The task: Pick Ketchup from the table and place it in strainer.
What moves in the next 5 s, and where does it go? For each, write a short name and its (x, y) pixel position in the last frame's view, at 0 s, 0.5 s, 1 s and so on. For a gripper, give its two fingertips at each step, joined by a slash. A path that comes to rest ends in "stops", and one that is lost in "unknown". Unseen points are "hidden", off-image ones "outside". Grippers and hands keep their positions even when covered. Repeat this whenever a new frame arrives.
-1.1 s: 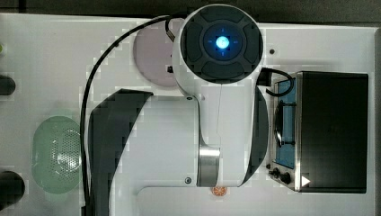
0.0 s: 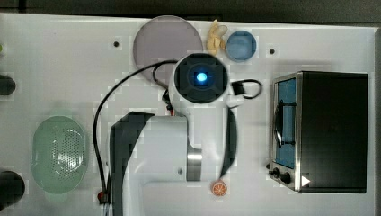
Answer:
red ketchup bottle: (179, 128) hidden hidden (179, 128) (178, 121) (175, 110) (139, 105) (79, 124) hidden hidden hidden
gripper: (206, 122)/(176, 106) (200, 128)/(173, 127) (198, 121)/(172, 123) (197, 131)/(174, 133) (191, 124)/(174, 126) (190, 114)/(170, 115) (151, 111)/(127, 112) (86, 137)/(62, 137) (58, 154)/(31, 152) (76, 149)/(48, 144) (104, 144)/(75, 133)

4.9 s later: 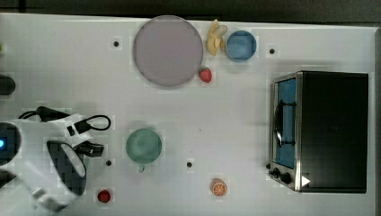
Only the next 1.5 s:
gripper: (97, 147)/(68, 138) (131, 128)/(97, 102) (235, 132)/(212, 92) (249, 139)/(229, 101)

